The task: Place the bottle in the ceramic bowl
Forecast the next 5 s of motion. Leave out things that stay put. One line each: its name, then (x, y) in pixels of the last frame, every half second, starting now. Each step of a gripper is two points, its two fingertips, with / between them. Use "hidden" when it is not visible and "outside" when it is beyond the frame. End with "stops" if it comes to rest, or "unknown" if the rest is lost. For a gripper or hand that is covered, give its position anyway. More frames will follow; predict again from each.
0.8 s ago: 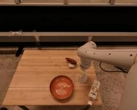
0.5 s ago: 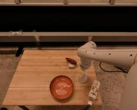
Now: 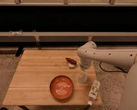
white paper cup: (83, 76) (83, 76) (83, 76) (83, 76) (83, 76) (84, 75) (86, 75) (88, 74) stops
robot's right gripper: (87, 68)/(80, 79) (87, 68)/(80, 79) (87, 68)/(80, 79) (87, 68)/(80, 79) (87, 67)/(80, 79) (94, 67)/(85, 77) (100, 70)/(91, 78) (101, 72)/(91, 81) (102, 76)/(92, 85) (106, 82)/(95, 89) (106, 83)/(95, 89)

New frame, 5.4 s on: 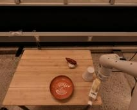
clear plastic bottle with white label: (94, 92) (94, 92) (94, 93) (95, 93) (97, 94) (102, 95) (101, 93) (92, 90) (83, 87) (75, 85) (69, 83)
robot's right gripper: (105, 84)/(94, 90) (102, 84)/(92, 91) (101, 85)/(91, 91) (99, 86)/(93, 90) (97, 87)/(96, 88) (98, 87)/(97, 87) (97, 85)/(96, 85) (87, 82)/(87, 83) (76, 81)/(76, 82) (70, 77)/(67, 85) (64, 74)/(60, 88)

